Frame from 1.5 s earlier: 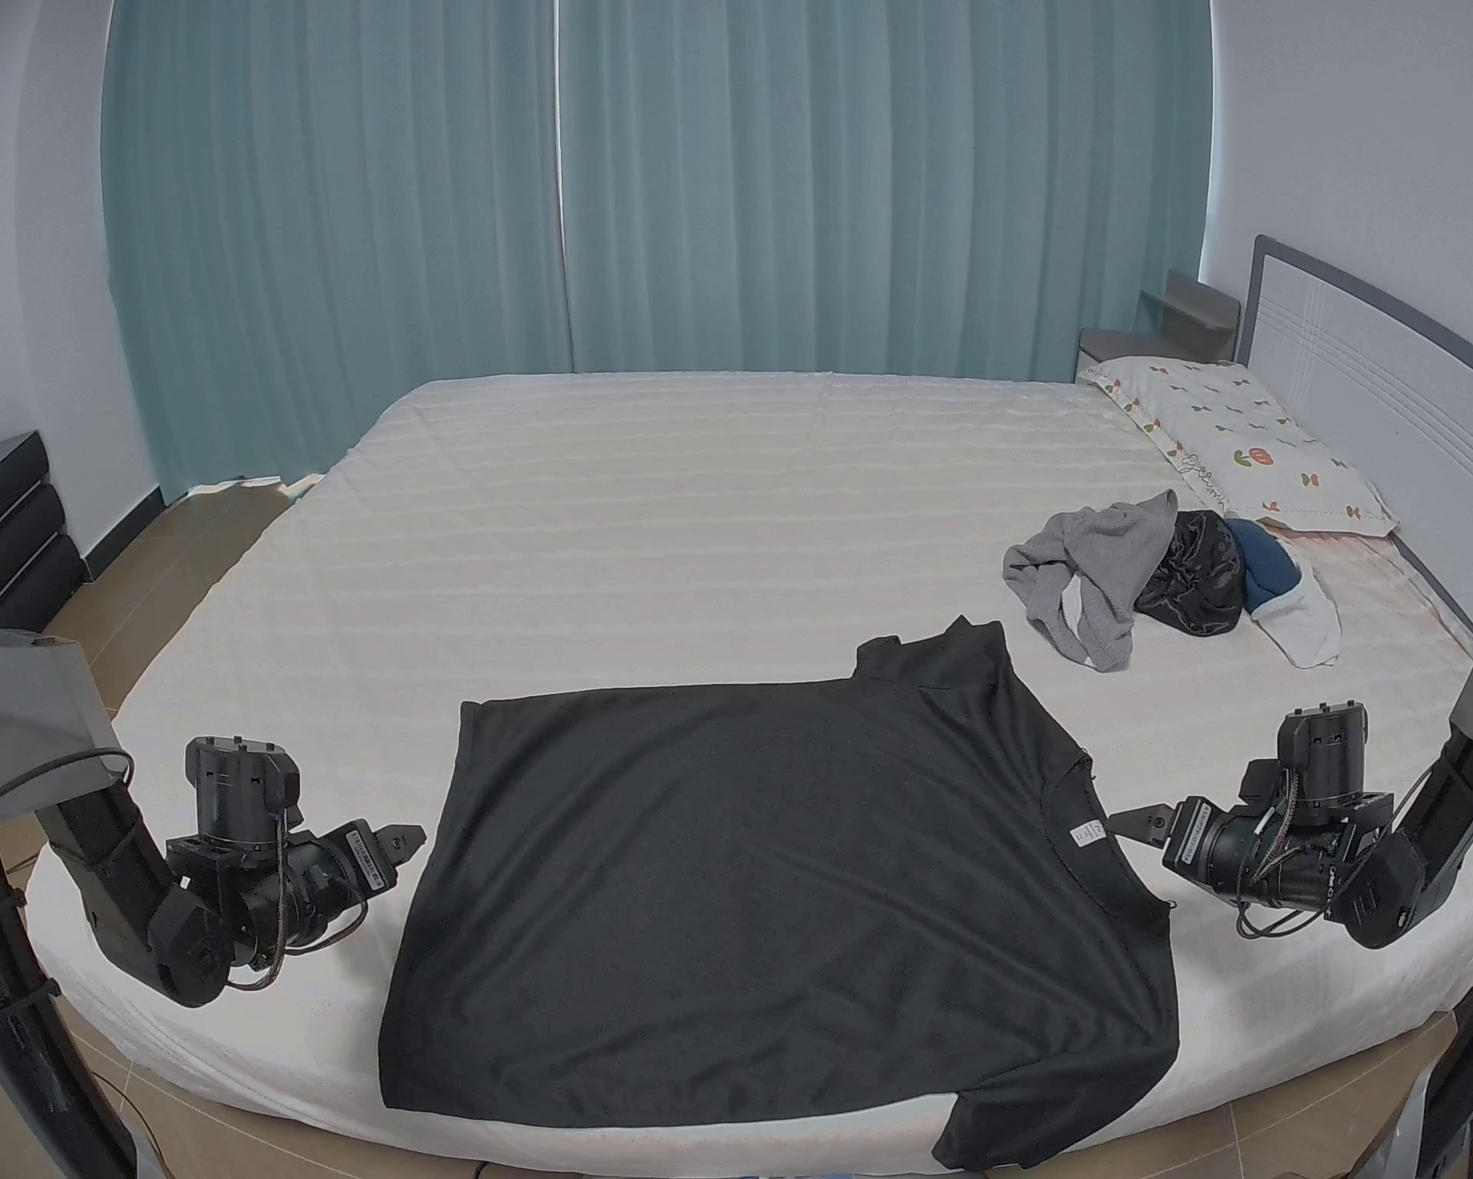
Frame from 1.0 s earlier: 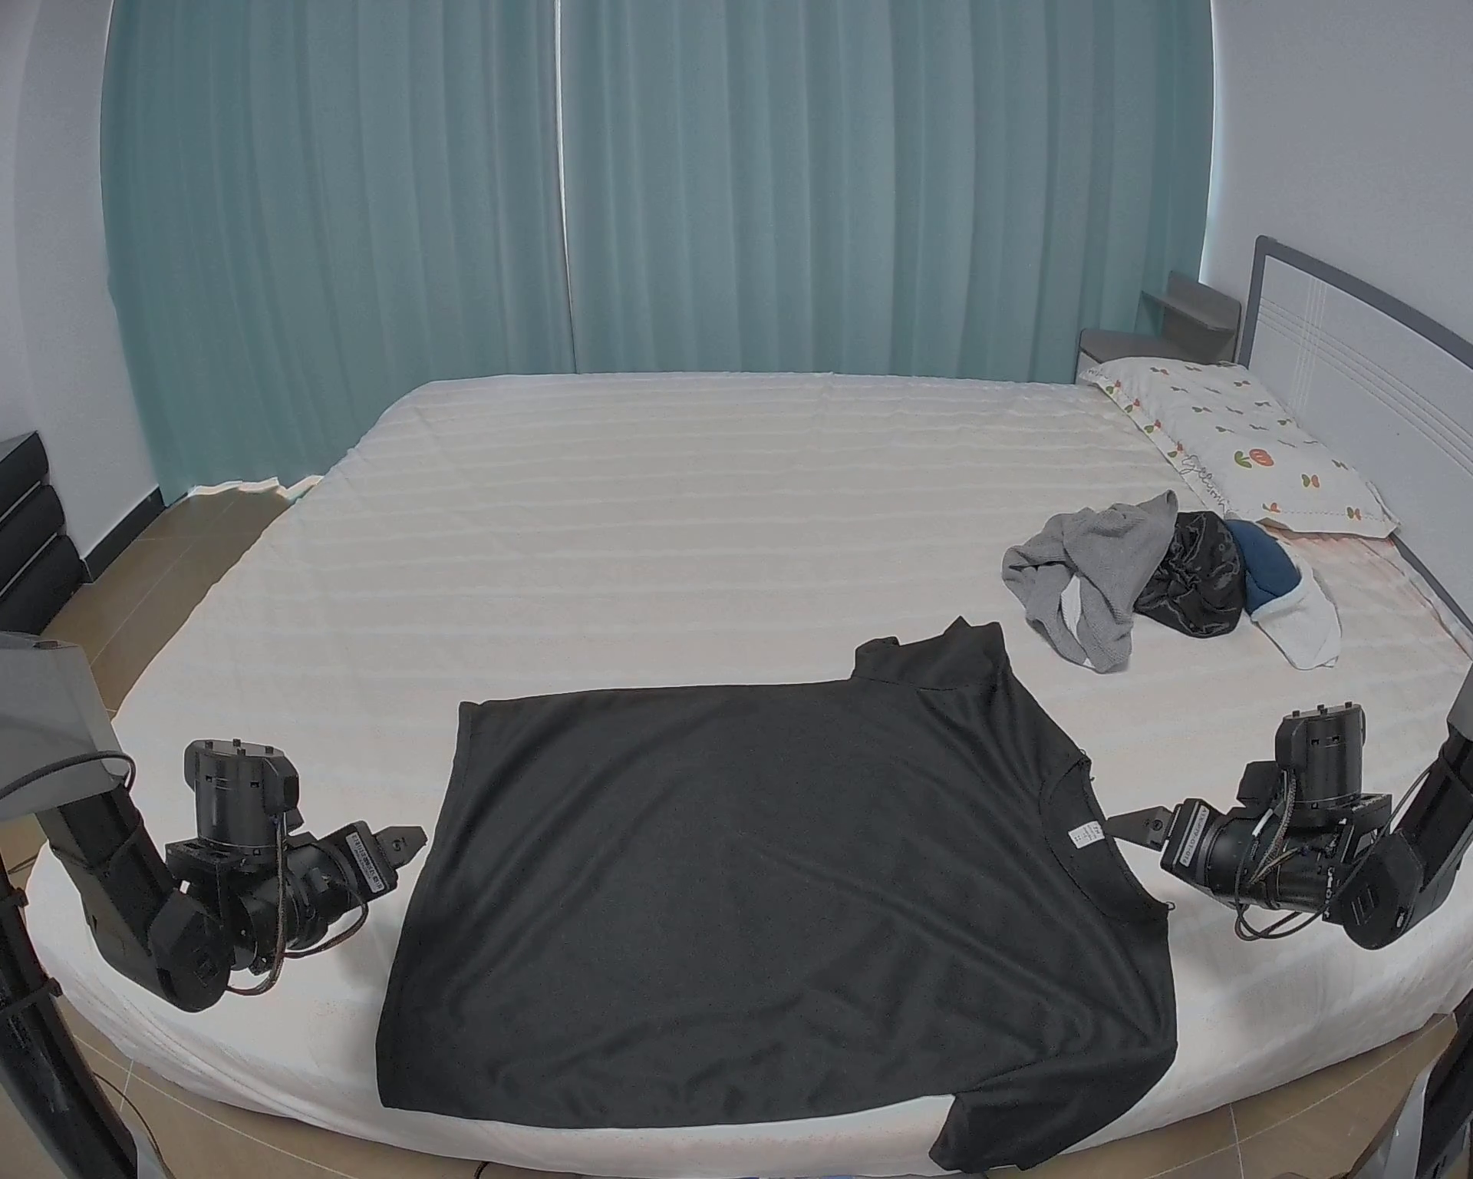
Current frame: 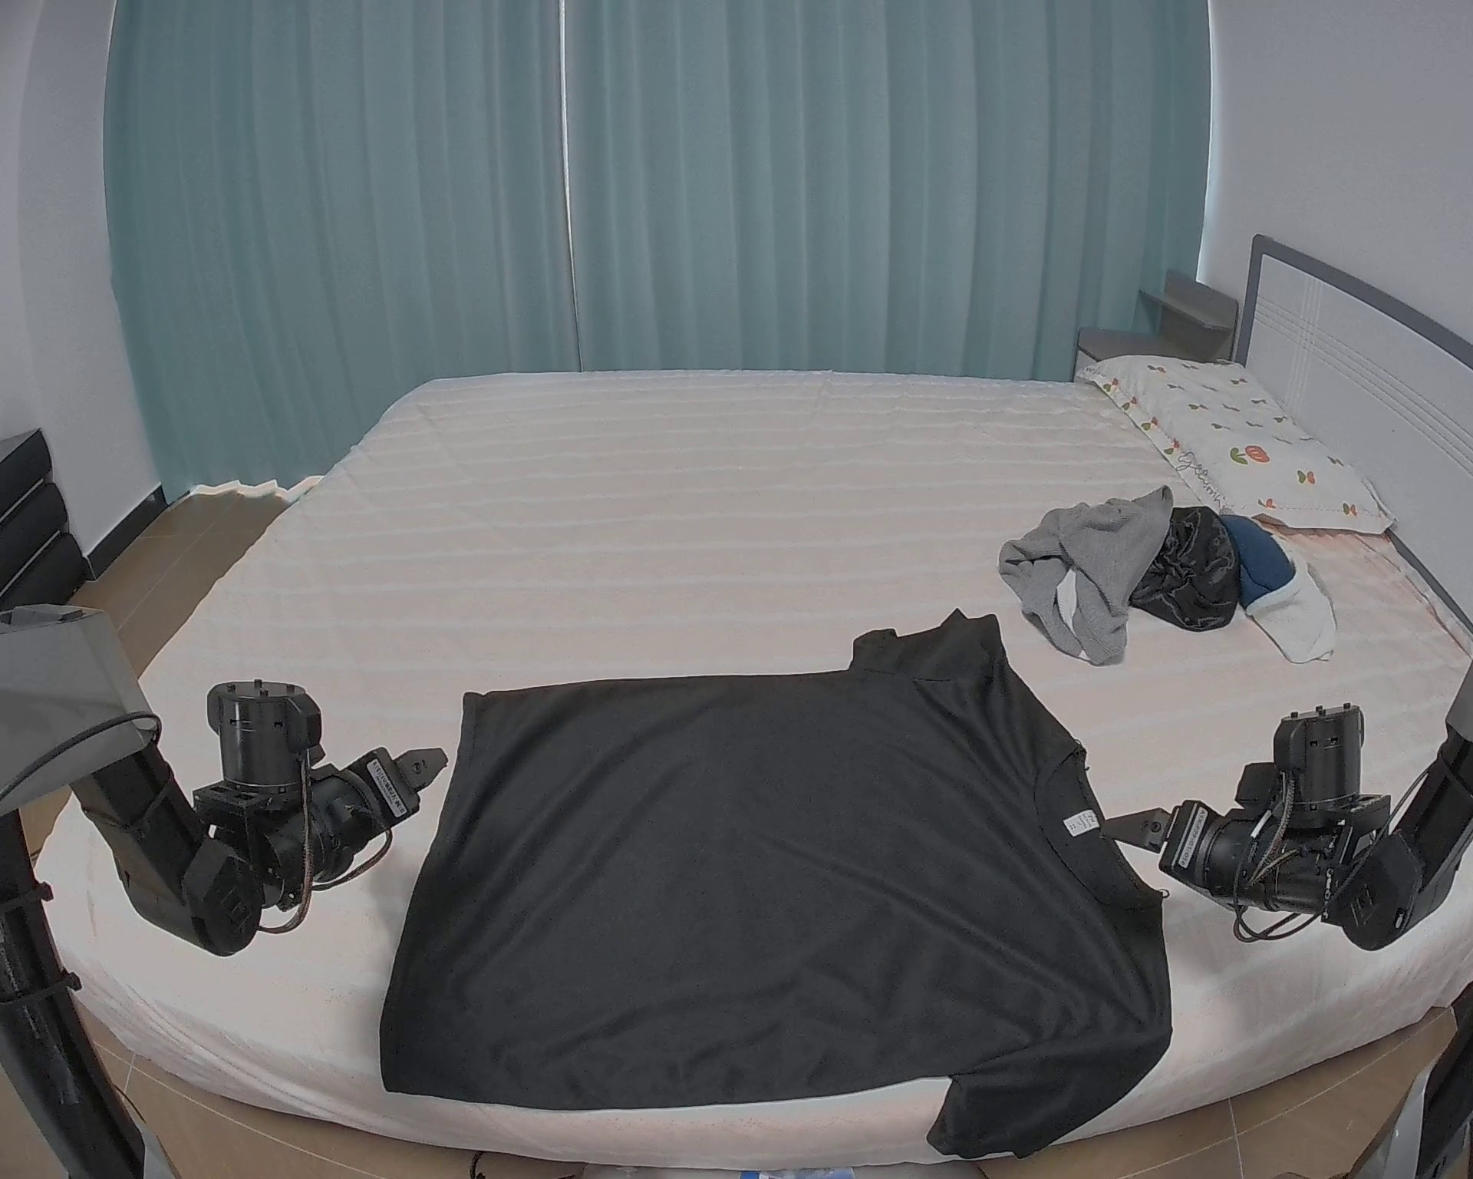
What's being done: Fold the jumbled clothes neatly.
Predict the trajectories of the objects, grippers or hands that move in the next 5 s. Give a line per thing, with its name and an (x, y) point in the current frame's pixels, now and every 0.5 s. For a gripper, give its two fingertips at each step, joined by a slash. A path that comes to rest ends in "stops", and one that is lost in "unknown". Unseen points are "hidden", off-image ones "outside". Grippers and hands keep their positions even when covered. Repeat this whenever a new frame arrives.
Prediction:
robot's left gripper: (361, 810)/(441, 761) (397, 753)/(472, 703) (441, 704)/(508, 655) (451, 728)/(516, 681) (477, 696)/(480, 693) (446, 662)/(450, 659) stops
robot's right gripper: (1107, 826)/(1176, 866) (1102, 832)/(1170, 874) (1101, 831)/(1168, 875) (1099, 821)/(1165, 866) (1086, 759)/(1147, 815) (1022, 673)/(1082, 727) (984, 661)/(1046, 709) (979, 652)/(1040, 698) (992, 662)/(1028, 688) (1033, 641)/(1036, 644) (1002, 628)/(1058, 671)

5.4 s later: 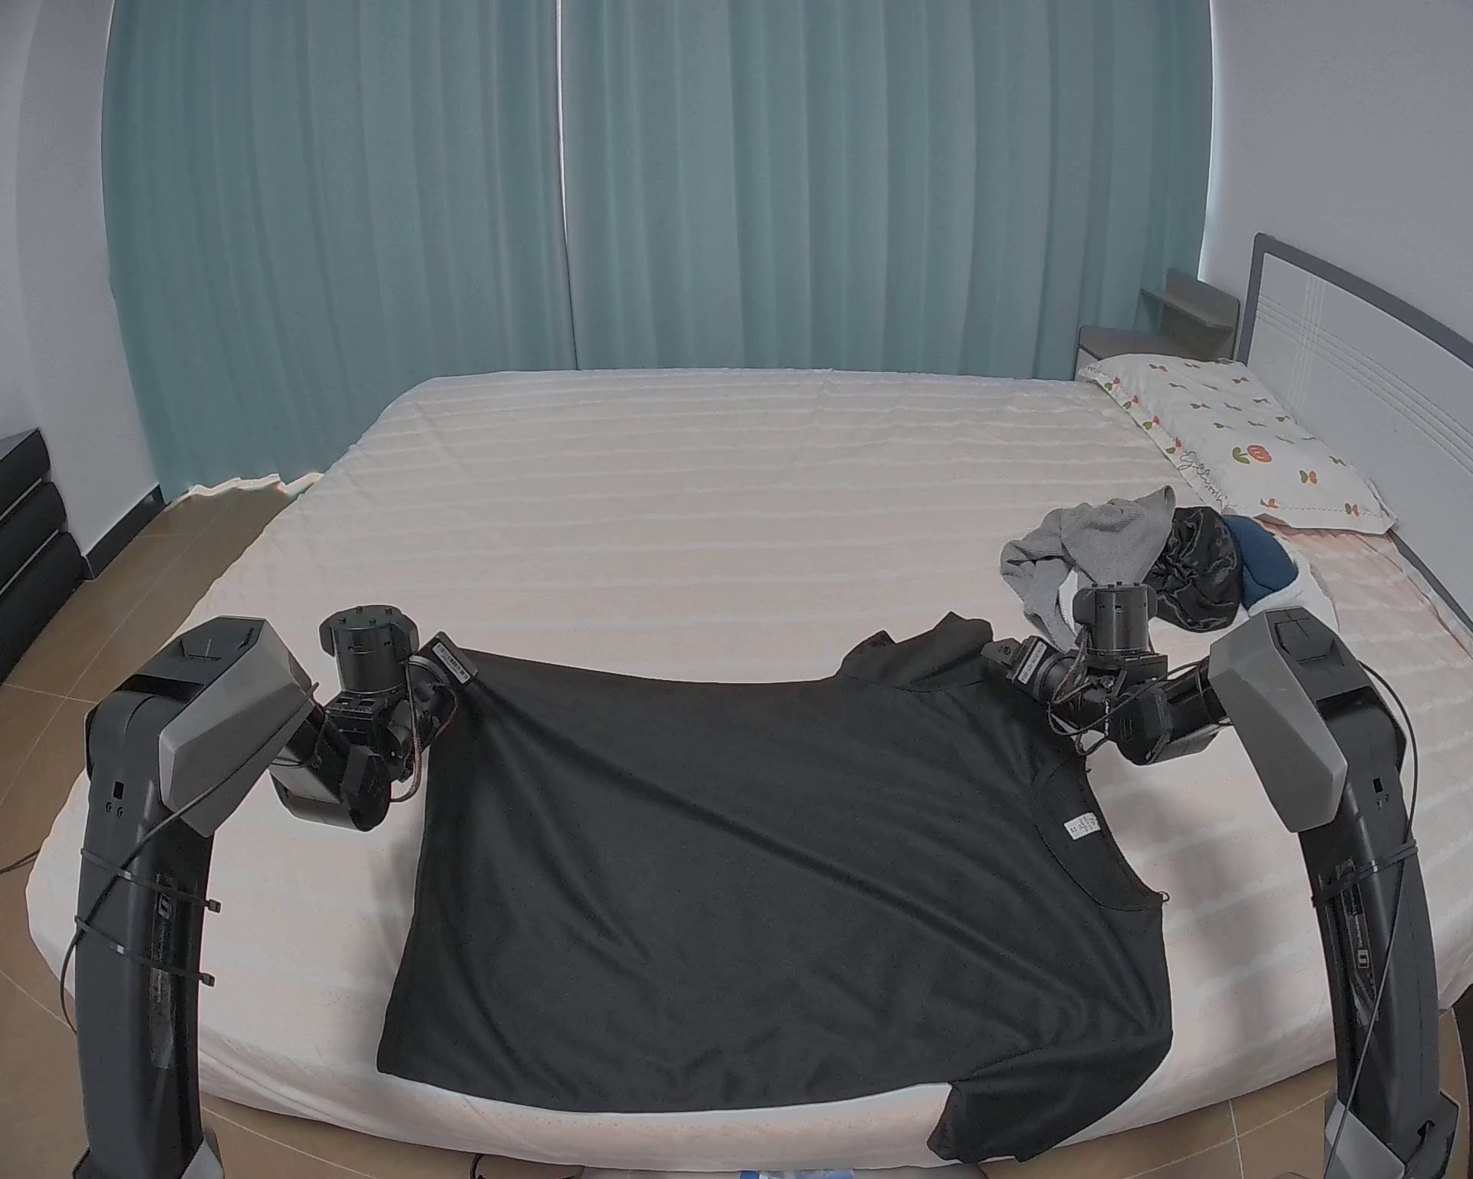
black T-shirt: (778, 884) (778, 880) (779, 863) (781, 854) (784, 864) (785, 866) (785, 866) (783, 835) (782, 795) stops
robot's left gripper: (440, 660)/(444, 657) (441, 665)/(445, 662) (443, 662)/(447, 659) (454, 665)/(458, 662) (432, 699)/(492, 652) (396, 691)/(457, 635) (362, 741)/(427, 678) (360, 888)/(422, 822) (375, 921)/(436, 855) stops
robot's right gripper: (987, 650)/(1048, 694) (1013, 664)/(1016, 667) (1048, 598)/(1051, 601) (1042, 619)/(1046, 621) (1008, 623)/(1064, 659) (1037, 607)/(1098, 658) (1086, 671)/(1145, 734) (1142, 861)/(1192, 924) (1141, 853)/(1190, 905) (1110, 845)/(1156, 887) (1080, 863)/(1127, 903)

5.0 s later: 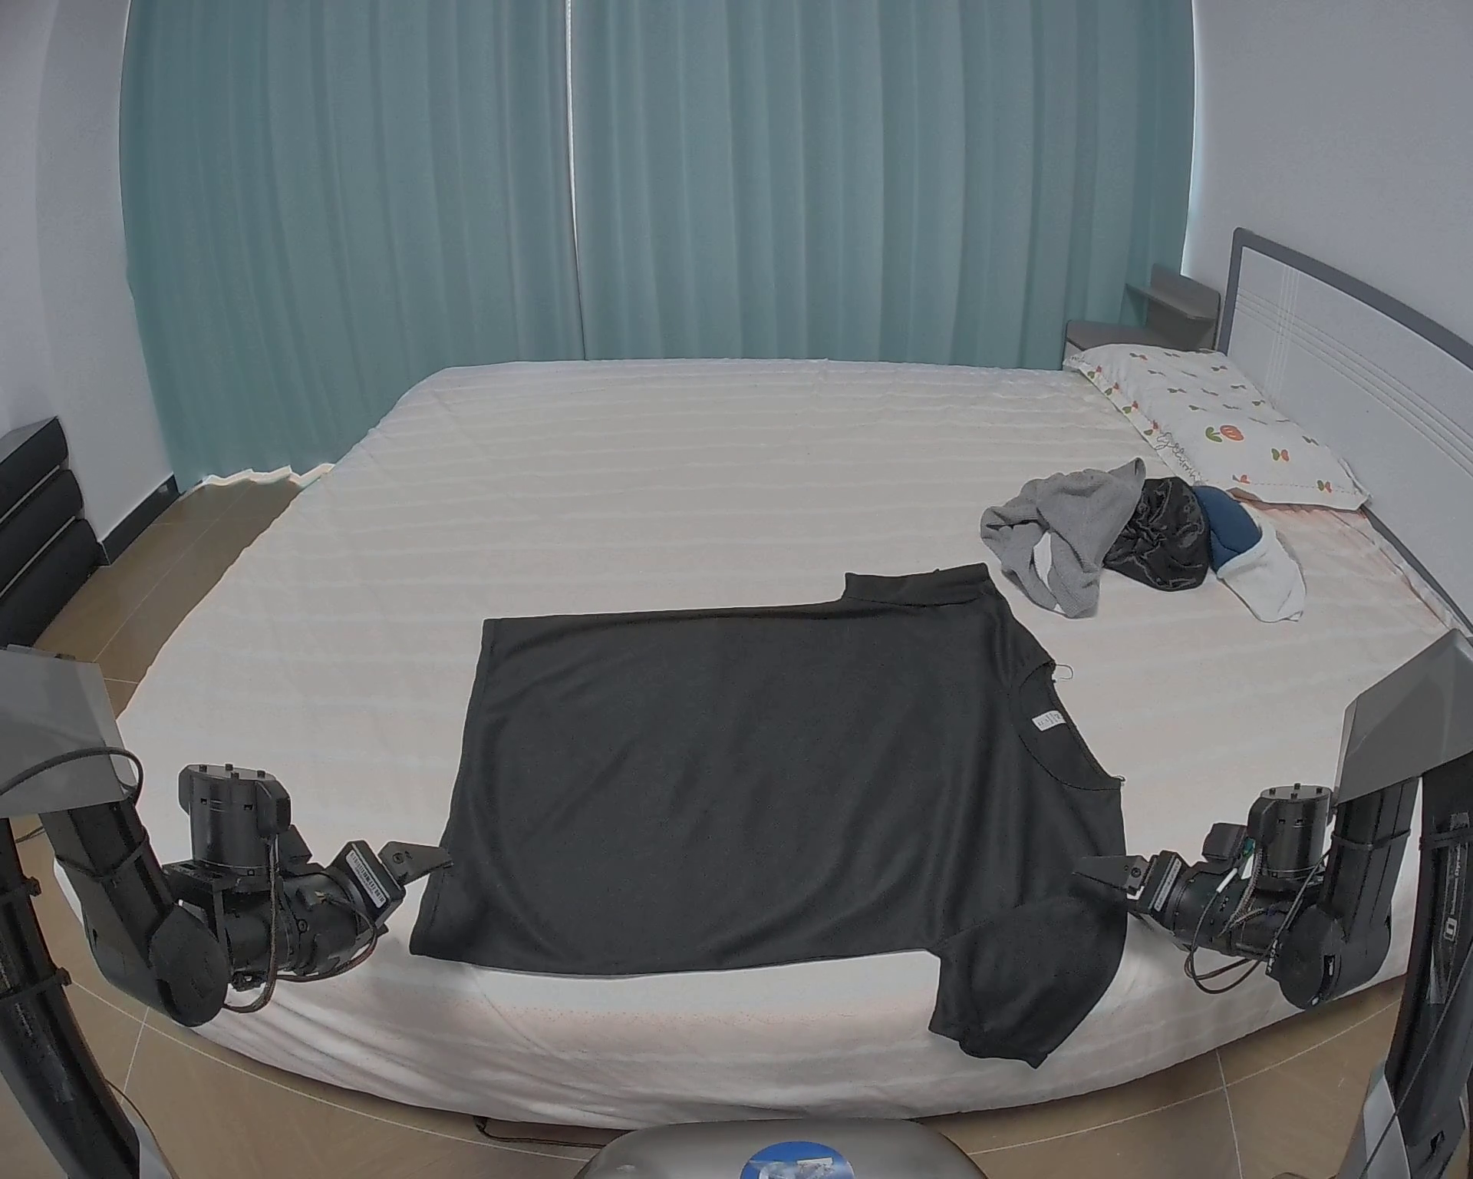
robot's left gripper: (384, 926)/(445, 862) (382, 927)/(443, 862) (383, 934)/(446, 871) (408, 939)/(475, 885) (433, 937)/(498, 884) (448, 925)/(452, 921) stops
robot's right gripper: (1080, 863)/(1127, 903) (1121, 893)/(1124, 896) (1138, 908)/(1141, 910) (1115, 883)/(1158, 921) (1114, 878)/(1160, 921) (1116, 878)/(1162, 921) (1107, 862)/(1153, 904) (1128, 860)/(1131, 862) (1119, 817)/(1121, 819) (1114, 800)/(1122, 808) (1114, 814)/(1158, 858)

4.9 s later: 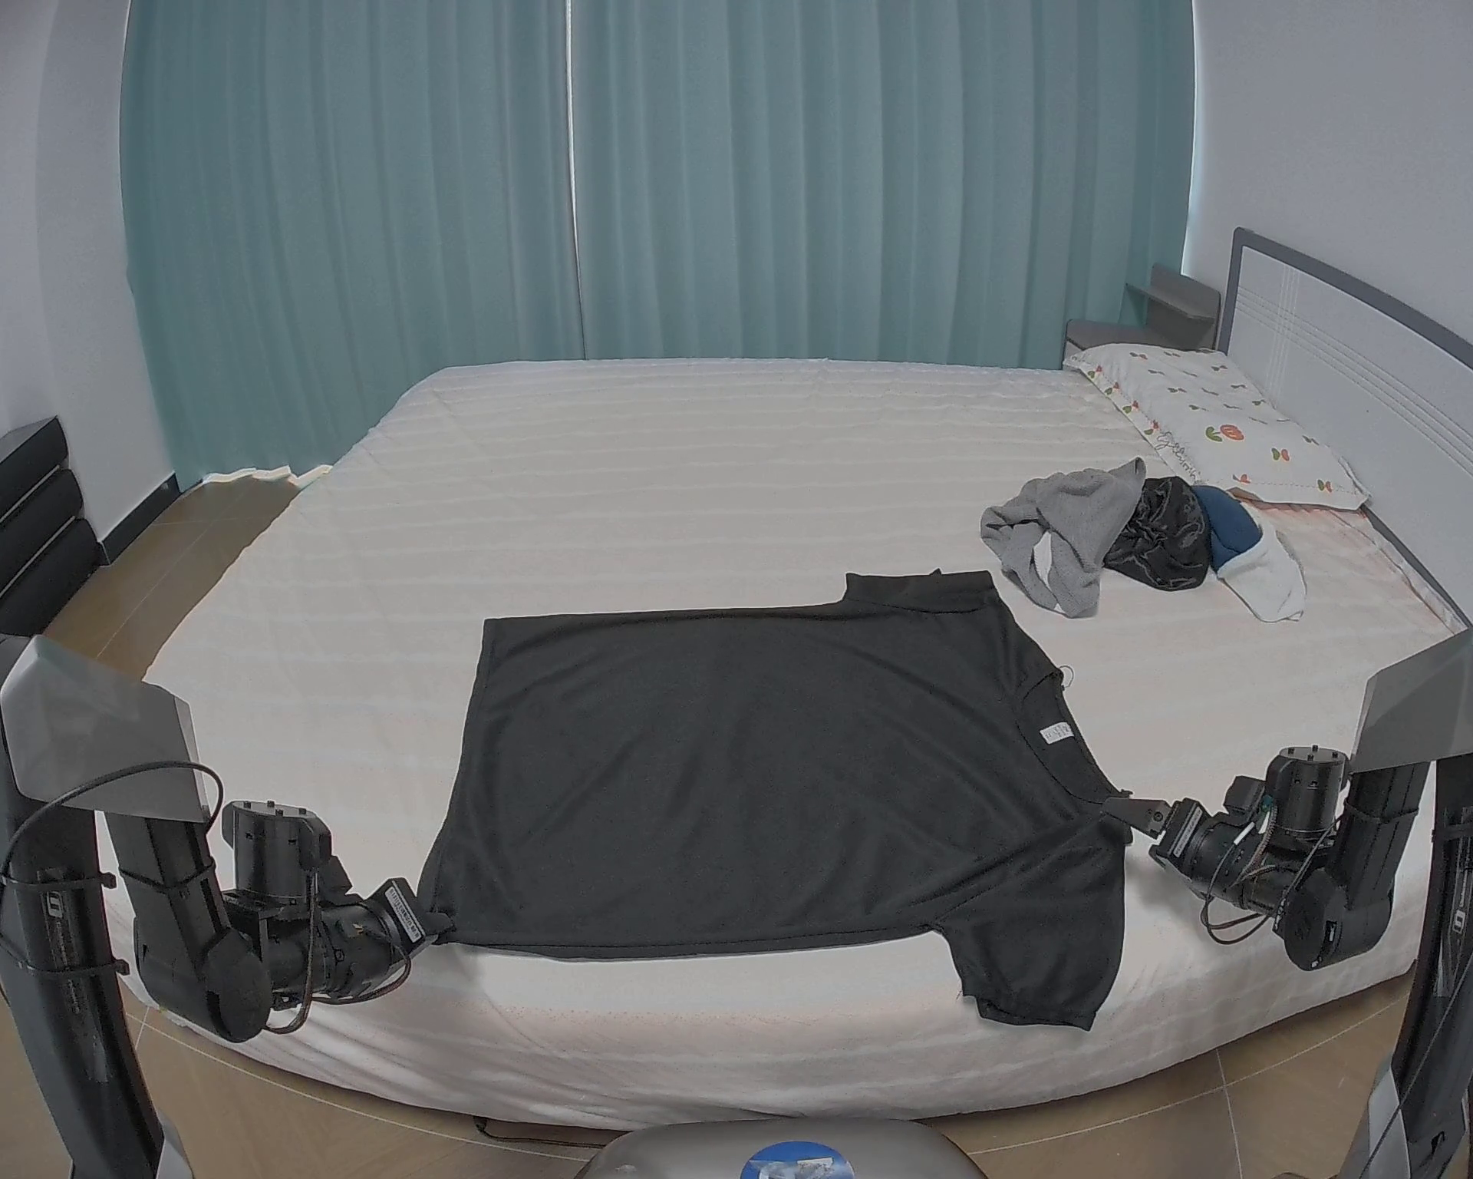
black T-shirt: (785, 781) (785, 781) (785, 781) (785, 781) (785, 781) (785, 786) (782, 806) (782, 831) (782, 863) (780, 875) (778, 876)
robot's left gripper: (443, 928)/(447, 924) (442, 930)/(446, 927) (441, 930)/(446, 927) (440, 929)/(445, 926) (437, 927)/(441, 924) (412, 934)/(416, 931) (401, 962)/(405, 960) (391, 996)/(396, 995) (380, 1041)/(386, 1041) (366, 1081)/(372, 1083) (355, 1017)/(361, 1017)
robot's right gripper: (1110, 802)/(1154, 846) (1097, 865)/(1143, 905) (1073, 881)/(1121, 916) (1096, 902)/(1099, 904) (1117, 885)/(1119, 887) (1147, 918)/(1150, 920) (1154, 966)/(1157, 968) (1165, 1001)/(1168, 1002) (1179, 1012)/(1183, 1013) (1189, 1038)/(1193, 1037) (1198, 994)/(1202, 994)

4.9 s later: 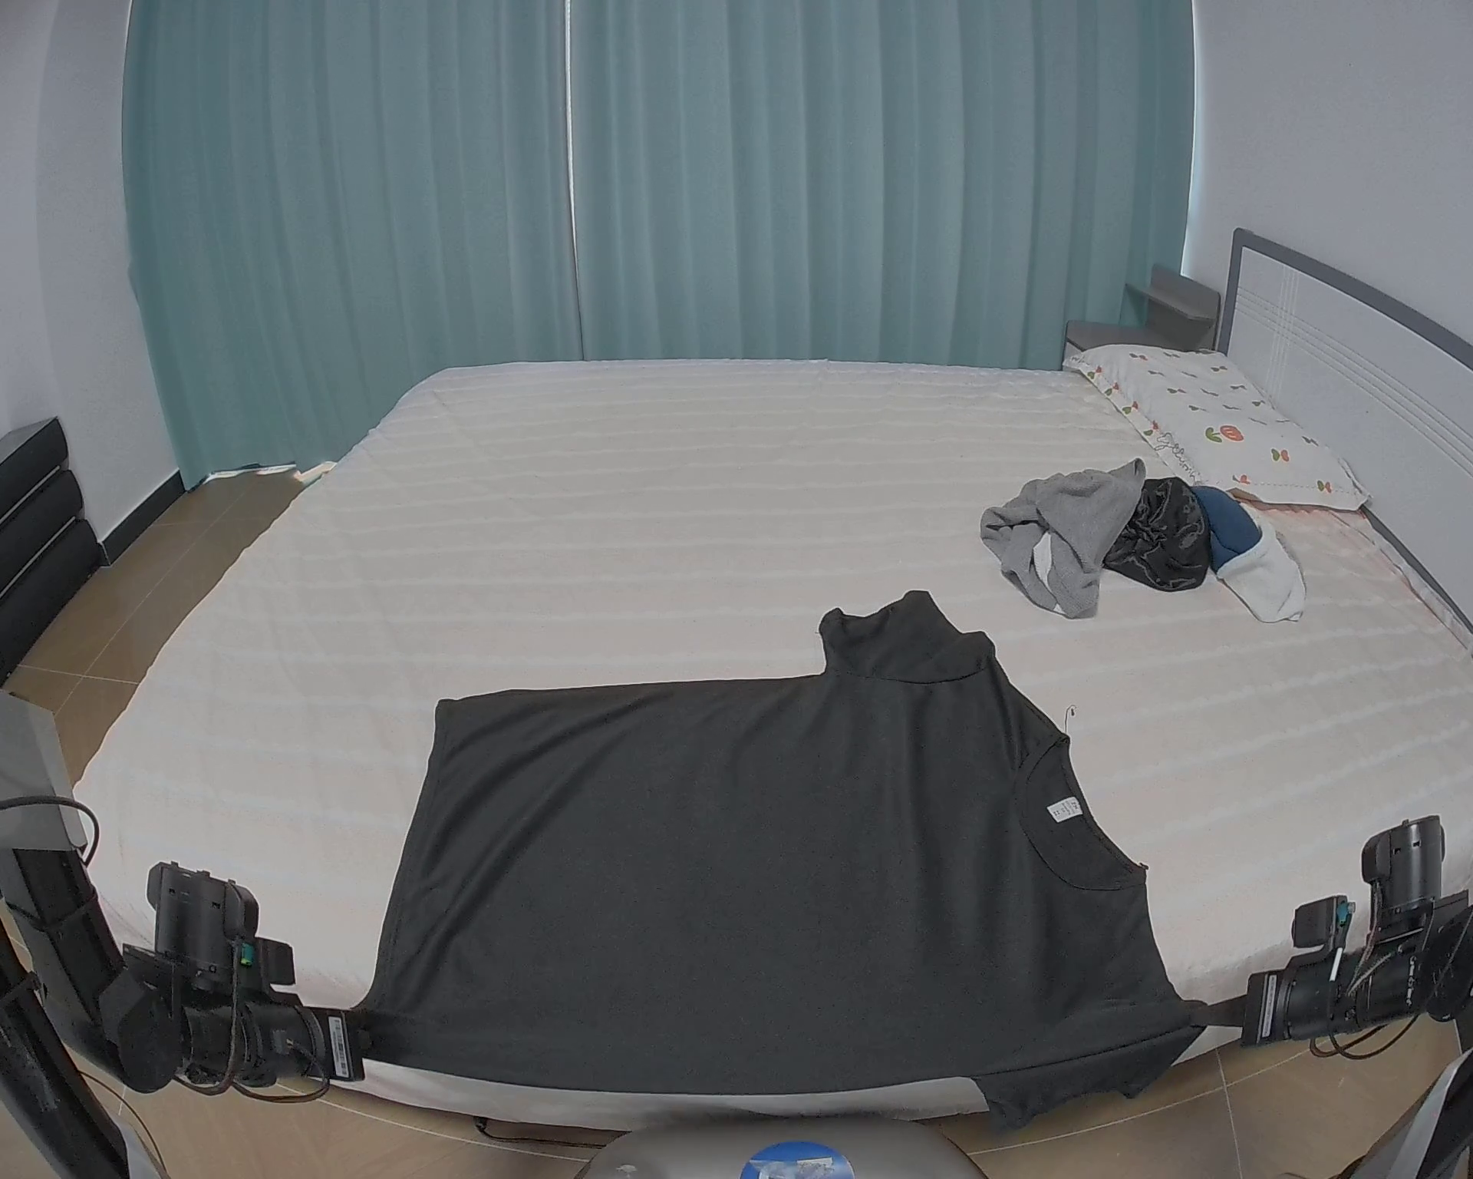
black T-shirt: (778, 884) (778, 845) (777, 822) (774, 822) (772, 822) (771, 822) (771, 828) (772, 843) (773, 858) stops
robot's left gripper: (357, 1041)/(363, 1042) (364, 899)/(369, 897) (373, 868)/(378, 865) (381, 866)/(385, 863) (405, 868)/(410, 865) (416, 874)/(421, 872) (370, 882)/(441, 830) (328, 844)/(391, 778) (347, 864)/(411, 800) (412, 935)/(491, 885) (451, 964)/(533, 918)
robot's right gripper: (1197, 1014)/(1201, 1014) (1196, 881)/(1199, 882) (1168, 857)/(1171, 858) (1159, 840)/(1162, 841) (1115, 816)/(1119, 817) (1100, 824)/(1104, 825) (1068, 797)/(1134, 829) (1105, 776)/(1158, 835) (1109, 790)/(1158, 853) (1105, 800)/(1155, 862) (1092, 819)/(1144, 878)

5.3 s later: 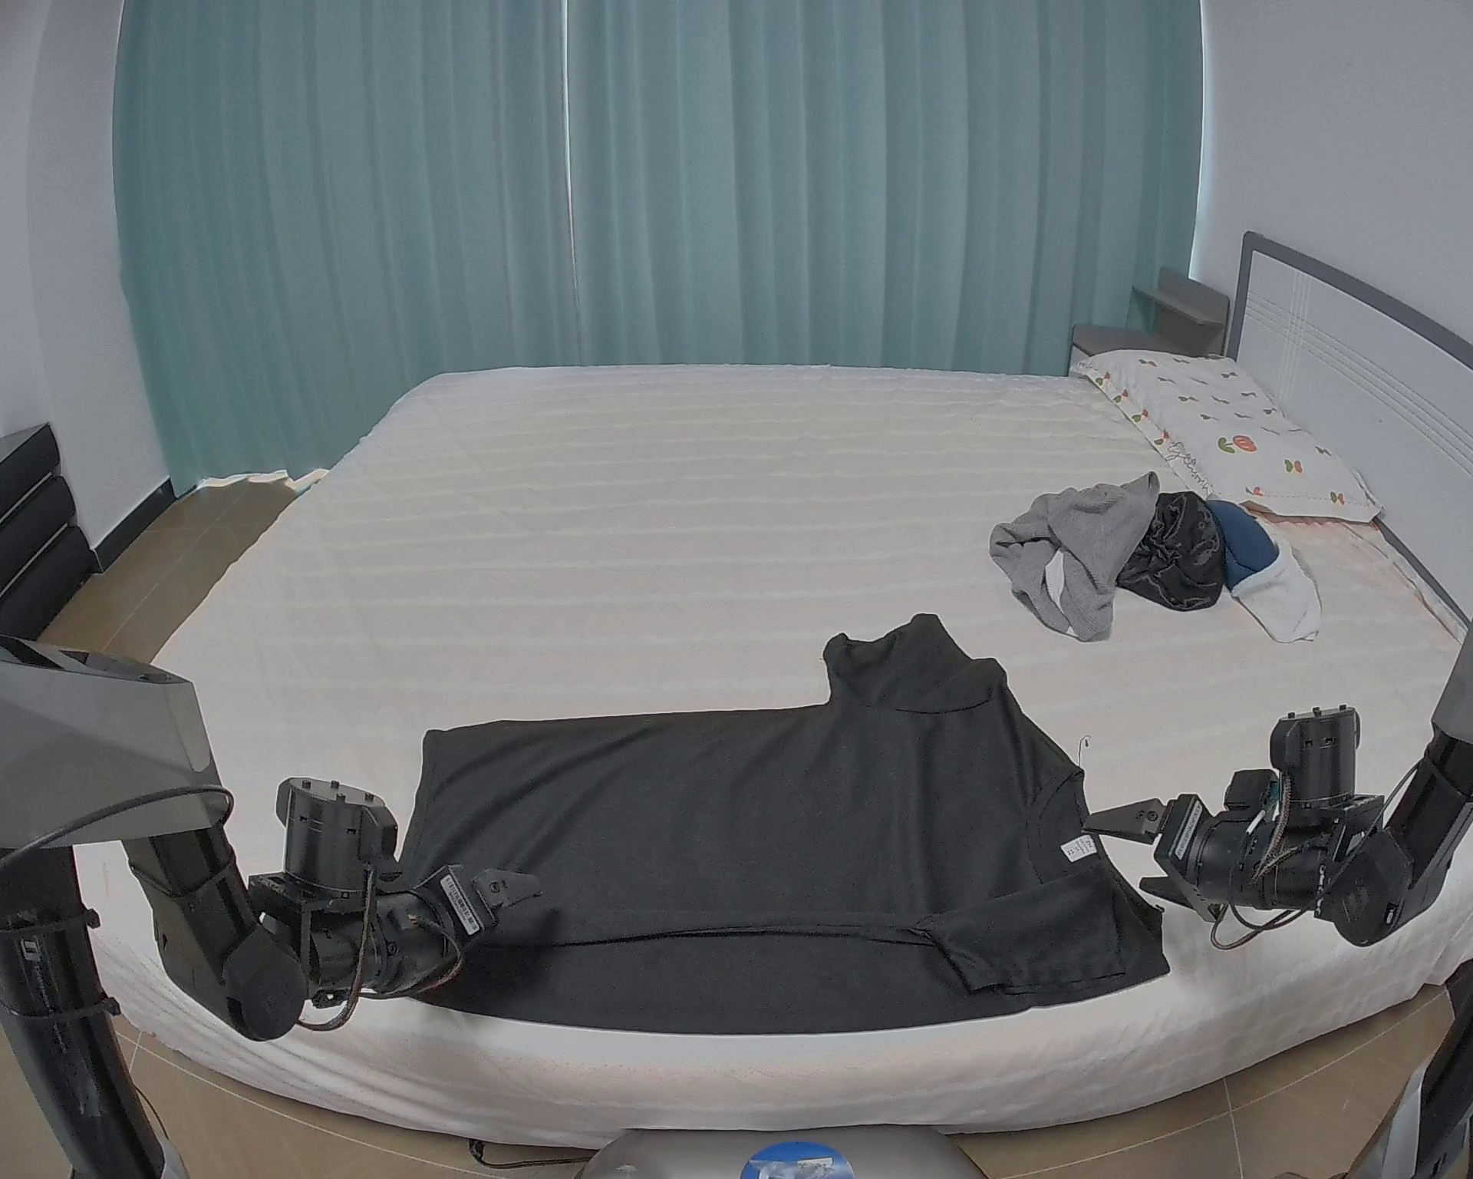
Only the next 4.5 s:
robot's left gripper: (456, 941)/(533, 889) (447, 884)/(518, 823) (418, 844)/(474, 769) (401, 847)/(460, 779) (408, 865)/(474, 809) (427, 857)/(431, 853) (397, 854)/(401, 850) stops
robot's right gripper: (1090, 821)/(1143, 879) (1088, 823)/(1141, 881) (1086, 826)/(1140, 883) (1089, 824)/(1142, 882) (1085, 835)/(1140, 889) (1087, 831)/(1143, 884) (1079, 821)/(1136, 869) (1057, 851)/(1113, 878) (1055, 870)/(1109, 895) (1094, 881)/(1097, 882)

